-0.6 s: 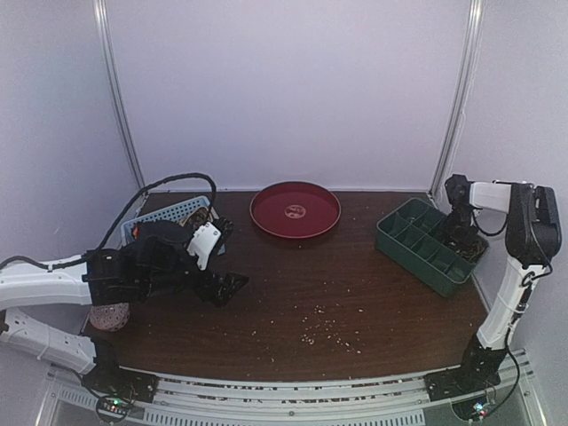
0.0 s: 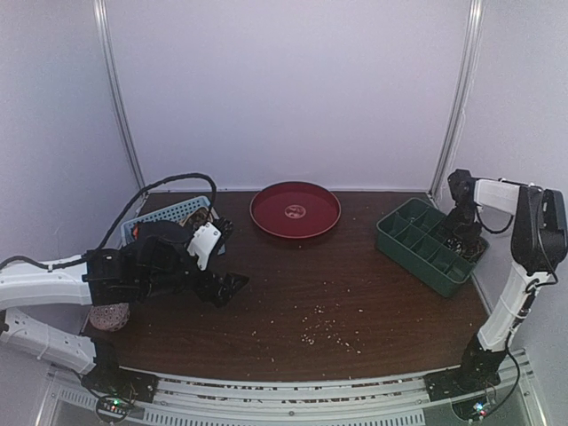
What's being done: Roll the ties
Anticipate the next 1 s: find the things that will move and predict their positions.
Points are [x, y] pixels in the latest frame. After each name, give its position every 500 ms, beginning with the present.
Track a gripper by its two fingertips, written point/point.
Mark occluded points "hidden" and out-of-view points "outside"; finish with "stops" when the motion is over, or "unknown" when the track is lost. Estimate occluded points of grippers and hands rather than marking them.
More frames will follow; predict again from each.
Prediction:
left gripper: [248, 280]/[231, 224] [247, 280]/[230, 224] [233, 249]/[199, 194]
right gripper: [446, 237]/[471, 246] [450, 236]/[471, 244] [392, 233]/[386, 218]

